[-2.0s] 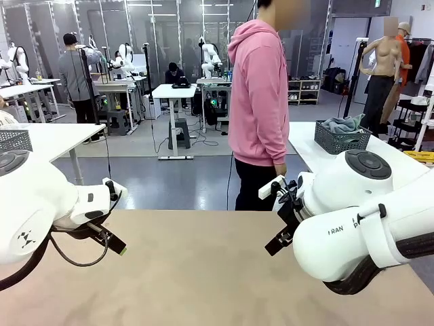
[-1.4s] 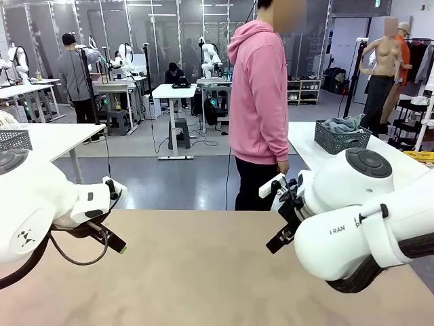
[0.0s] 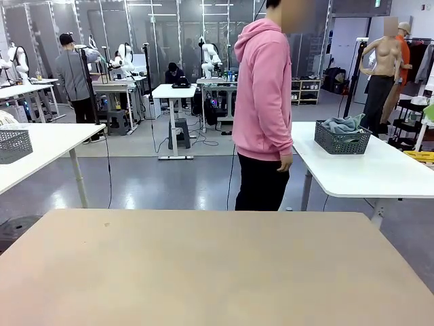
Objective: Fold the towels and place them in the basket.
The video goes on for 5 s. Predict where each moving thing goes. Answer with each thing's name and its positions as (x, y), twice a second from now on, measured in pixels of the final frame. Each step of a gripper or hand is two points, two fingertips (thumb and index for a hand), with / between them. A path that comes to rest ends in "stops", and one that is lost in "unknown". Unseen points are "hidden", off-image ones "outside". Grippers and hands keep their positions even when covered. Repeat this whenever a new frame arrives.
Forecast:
dark gray perforated basket: (342, 138) (342, 138) (327, 138) (330, 125) (337, 107) (344, 90) (340, 113) (338, 146) (358, 155) (375, 159) (391, 162)
green towel: (351, 125) (351, 125) (337, 125) (334, 126) (334, 127) stops
hand on the left: (289, 167)/(279, 171) (354, 134)/(356, 139) (335, 133)/(337, 139) (337, 120)/(338, 125) (343, 103)/(345, 109) (349, 87)/(352, 92) (346, 109)/(348, 115) (338, 142)/(339, 149) (328, 160)/(327, 166) (313, 168)/(310, 175) (298, 176)/(293, 183)
hand on the right: outside outside outside outside outside (325, 79)/(330, 83) (328, 84)/(332, 87) outside (334, 133)/(341, 135) (330, 131)/(337, 131) (326, 128)/(332, 126)

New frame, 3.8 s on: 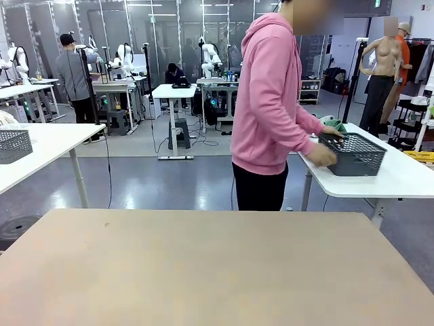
cream towel: (321, 126) (321, 126) (321, 126) (321, 126) (322, 125) (324, 108) (306, 121) (255, 155) (211, 186) (199, 181) (194, 230)
dark gray perforated basket: (352, 154) (368, 157) (384, 160) (397, 163) stops
hand on the left: (334, 157)/(334, 163) (319, 165)/(317, 171) (304, 173)/(300, 179) (297, 177)/(292, 184) (287, 178)/(281, 184) (287, 176)/(279, 181) (290, 138)/(287, 144) (251, 126)/(250, 133) (189, 157)/(187, 163) (154, 143)/(151, 151) (140, 171)/(138, 180)
hand on the right: (336, 134)/(343, 137) (332, 132)/(339, 133) (327, 129)/(334, 128) (322, 125)/(328, 122) (321, 120)/(325, 118) (324, 94)/(327, 93) (306, 94)/(310, 95) (265, 123)/(269, 127) (234, 158)/(236, 163) (241, 151)/(244, 157) (251, 186)/(255, 194)

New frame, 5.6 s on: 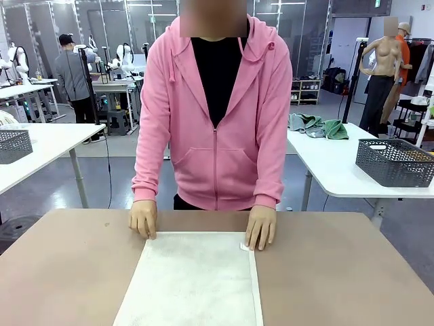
gray towel: (303, 125) (303, 125) (303, 125) (303, 125) (303, 125) (303, 125) (303, 125) (301, 124) (298, 117) (299, 110) (294, 127)
hand on the left: (154, 230)/(153, 238) (153, 223)/(151, 232) (159, 217)/(156, 225) (166, 211)/(161, 218) (192, 204)/(188, 210) (224, 198)/(219, 203) (256, 181)/(250, 186) (265, 174)/(259, 179) (289, 156)/(286, 163) (306, 114)/(308, 119) (309, 99)/(312, 104)
hand on the right: (247, 242)/(252, 249) (242, 226)/(245, 238) (247, 202)/(249, 211) (252, 178)/(253, 184) (267, 157)/(269, 162) (284, 137)/(289, 141) (291, 122)/(297, 121) (291, 119)/(297, 116) (295, 101)/(297, 102) (294, 85)/(297, 86) (294, 98)/(298, 101)
robot's left gripper: outside outside outside outside outside (24, 194)/(25, 157) (63, 252)/(73, 212) (77, 272)/(91, 232) (77, 272)/(90, 232) (94, 272)/(104, 234) (124, 303)/(133, 267)
robot's right gripper: outside/(431, 114) outside/(431, 114) outside/(431, 114) outside/(431, 114) outside/(429, 117) (356, 183)/(342, 206) (303, 228)/(301, 263) (291, 245)/(291, 279) (291, 243)/(291, 278) (281, 253)/(282, 289) (265, 275)/(271, 311)

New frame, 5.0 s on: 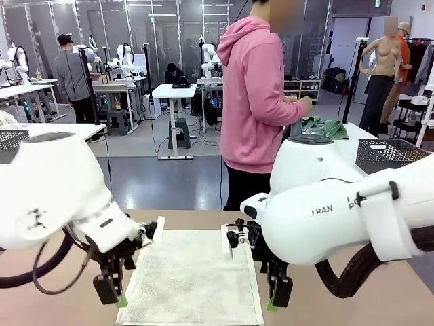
cream towel: (192, 277) (192, 277) (192, 277) (192, 277) (192, 277) (194, 277) (195, 278) (197, 274) (197, 267) (197, 265) (198, 262)
gray towel: (294, 127) (306, 138) (307, 136) (308, 138) (313, 141) (321, 146) (330, 151) (328, 151) (327, 151) (327, 151) hidden
hand on the left: (309, 99)/(312, 104) (334, 100)/(336, 104) (330, 112)/(332, 119) (333, 112)/(335, 118) (335, 117)/(335, 123) (332, 130)/(331, 137) (330, 143)/(328, 150) (326, 148)/(323, 155) outside outside outside
hand on the right: (294, 98)/(298, 101) (296, 106)/(300, 109) (312, 99)/(315, 102) (315, 101)/(320, 104) (317, 102)/(323, 105) outside outside outside outside outside outside
robot's left gripper: (124, 303)/(133, 267) outside/(135, 293) outside/(135, 298) outside/(137, 304) outside/(139, 312) outside/(141, 314) outside/(141, 318) (142, 315)/(145, 302) (138, 285)/(141, 272) (136, 283)/(139, 270) (143, 265)/(146, 254)
robot's right gripper: (265, 275)/(271, 311) (255, 282)/(261, 318) (253, 295)/outside (253, 304)/outside (254, 311)/outside (253, 315)/outside (254, 325)/(254, 325) (252, 316)/(252, 316) (252, 292)/(252, 292) (253, 289)/(253, 289) (252, 279)/(252, 279)

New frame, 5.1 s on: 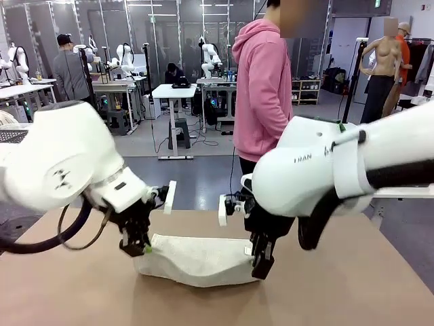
cream towel: (198, 261) (199, 257) (200, 254) stops
hand on the right: outside outside outside outside outside outside (313, 113)/(317, 117) outside outside outside (314, 139)/(321, 139)
robot's left gripper: (148, 256)/(150, 246) (156, 238)/(158, 230) (160, 231)/(164, 224) (162, 231)/(164, 225) (164, 230)/(166, 224) (164, 230)/(167, 219) (161, 223)/(165, 208) (161, 225)/(165, 207) (161, 225)/(165, 207) (159, 218)/(160, 201) (128, 196)/(117, 183)
robot's right gripper: (251, 272)/(251, 272) (250, 249)/(250, 249) (250, 238)/(250, 238) (248, 239)/(248, 239) (251, 237)/(251, 237) (249, 230)/(248, 233) (252, 222)/(249, 233) (254, 217)/(248, 232) (253, 218)/(248, 233) (260, 219)/(250, 233) (274, 229)/(250, 239)

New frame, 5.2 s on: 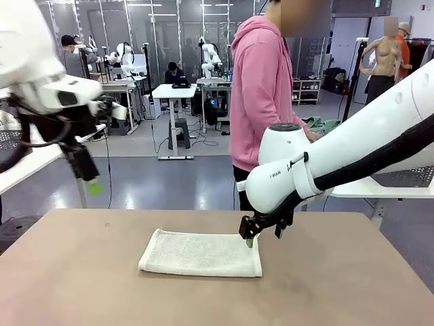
cream towel: (201, 254) (201, 254) (201, 254) (201, 254) (201, 254) (201, 254) (202, 254) (203, 254) (211, 253) (231, 251) (251, 250)
robot's left gripper: (99, 191)/(86, 176) (36, 184)/(15, 163) (41, 189)/(21, 168) stops
robot's right gripper: (277, 236)/(250, 244) (279, 247)/(250, 250) (277, 247)/(249, 249) (275, 251)/(246, 252) (270, 253)/(242, 251) (268, 254)/(241, 252) (264, 256)/(246, 255) (253, 254)/(247, 254) (251, 254)/(250, 254) (279, 244)/(278, 245) (286, 220)/(285, 221)

